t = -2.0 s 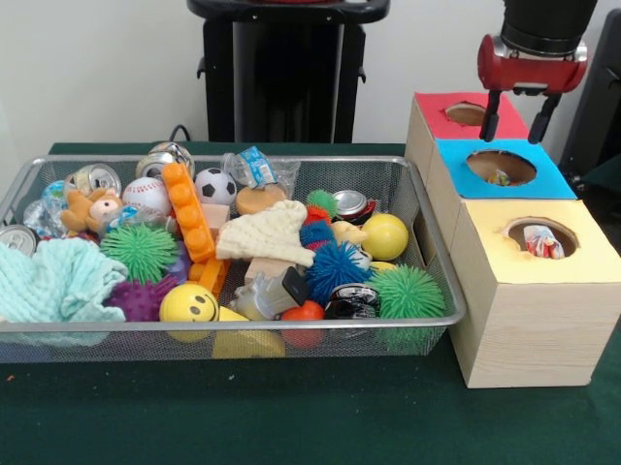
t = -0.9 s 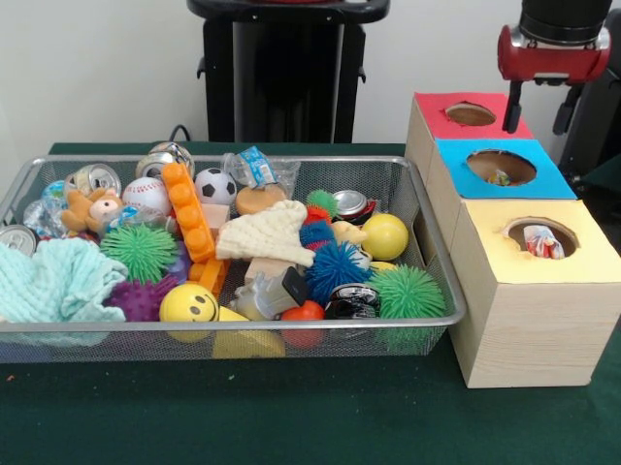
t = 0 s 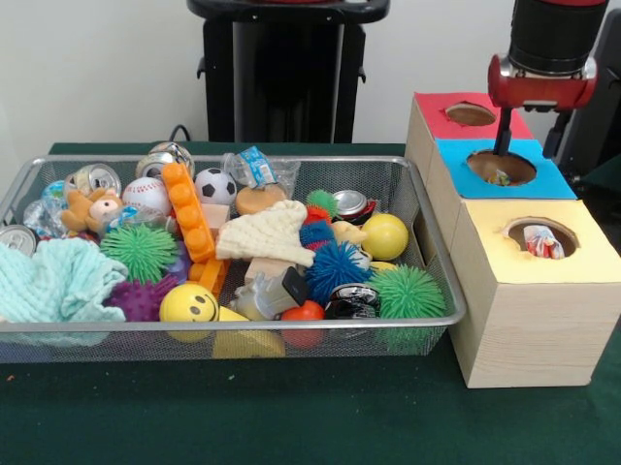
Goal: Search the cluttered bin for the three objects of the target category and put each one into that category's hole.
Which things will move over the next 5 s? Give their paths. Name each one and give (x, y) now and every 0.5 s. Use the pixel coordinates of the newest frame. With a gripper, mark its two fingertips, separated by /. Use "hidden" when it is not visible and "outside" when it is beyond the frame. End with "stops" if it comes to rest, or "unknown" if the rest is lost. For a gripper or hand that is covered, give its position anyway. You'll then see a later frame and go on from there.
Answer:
gripper: (537, 158)/(502, 158) (533, 169)/(498, 168) (534, 169)/(499, 169) (533, 170)/(497, 170) (533, 170)/(497, 172) (532, 170)/(495, 172) (530, 170)/(494, 174) (524, 170)/(489, 175) (501, 175)/(466, 179) (501, 178)/(466, 183) (501, 207)/(468, 212)

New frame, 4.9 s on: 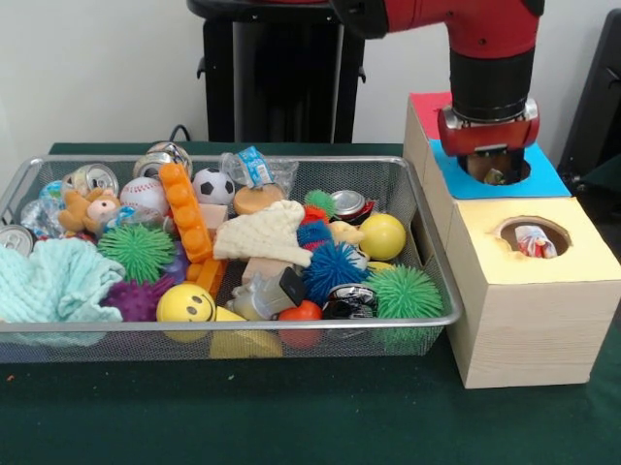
gripper: (501, 200)/(467, 204) (499, 217)/(466, 221) (489, 223)/(469, 225) (483, 228)/(483, 228) (484, 228)/(484, 228) (485, 229)/(485, 229) (487, 227)/(487, 227) (485, 220)/(485, 220) (473, 203)/(473, 203) (473, 166)/(473, 166) (463, 154)/(463, 154)

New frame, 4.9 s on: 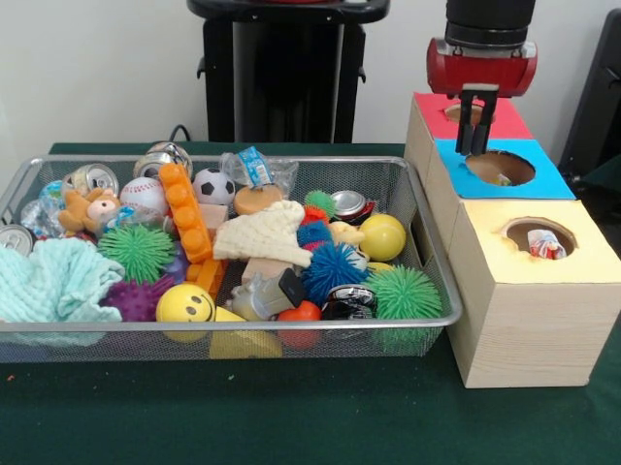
gripper: (465, 154)/(465, 154) (464, 159)/(464, 159) (493, 165)/(493, 165) (502, 177)/(502, 177) (495, 221)/(495, 221) (491, 233)/(491, 233) (486, 233)/(484, 233) (496, 235)/(467, 233) stops

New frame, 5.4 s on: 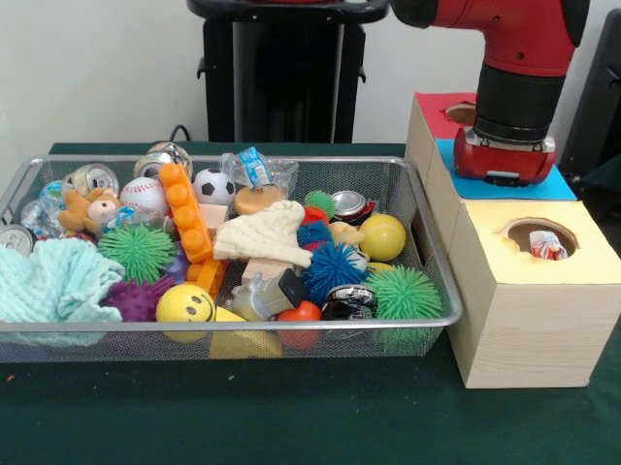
gripper: (499, 233)/(469, 230) (499, 231)/(467, 227) (500, 226)/(467, 222) (500, 225)/(467, 221) (501, 223)/(468, 220) (507, 210)/(474, 206) (512, 192)/(478, 188) (512, 192)/(478, 188) (502, 221)/(469, 218) (499, 235)/(466, 232) (489, 236)/(482, 235)

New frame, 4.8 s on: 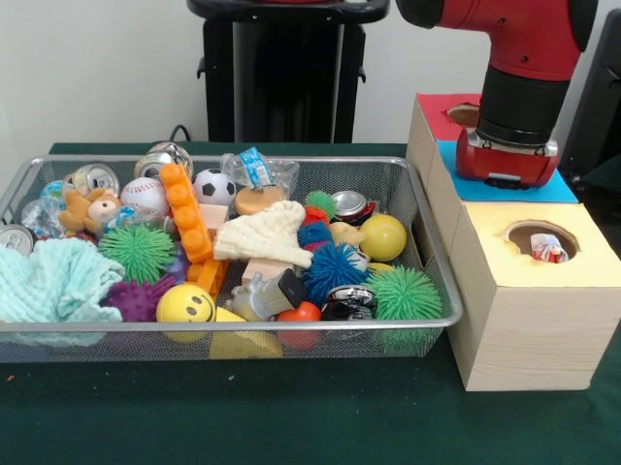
gripper: (497, 237)/(472, 234) (488, 235)/(481, 234) (489, 234)/(483, 233) (485, 233)/(479, 232) (482, 228)/(482, 228) (485, 222)/(485, 222) (488, 216)/(488, 216) (493, 210)/(493, 210) (499, 194)/(499, 194) (512, 178)/(512, 178) (534, 173)/(534, 173)

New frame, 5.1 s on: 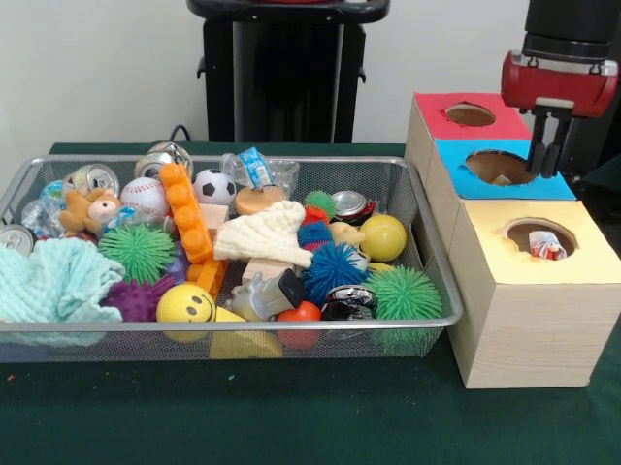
gripper: (534, 174)/(534, 174) (521, 169)/(521, 169) (486, 155)/(486, 155) (483, 149)/(483, 149) (484, 151)/(484, 151) (481, 153)/(481, 153) (467, 172)/(467, 172) (459, 195)/(459, 195) (475, 197)/(475, 197) (481, 195)/(481, 195) (482, 195)/(482, 195)

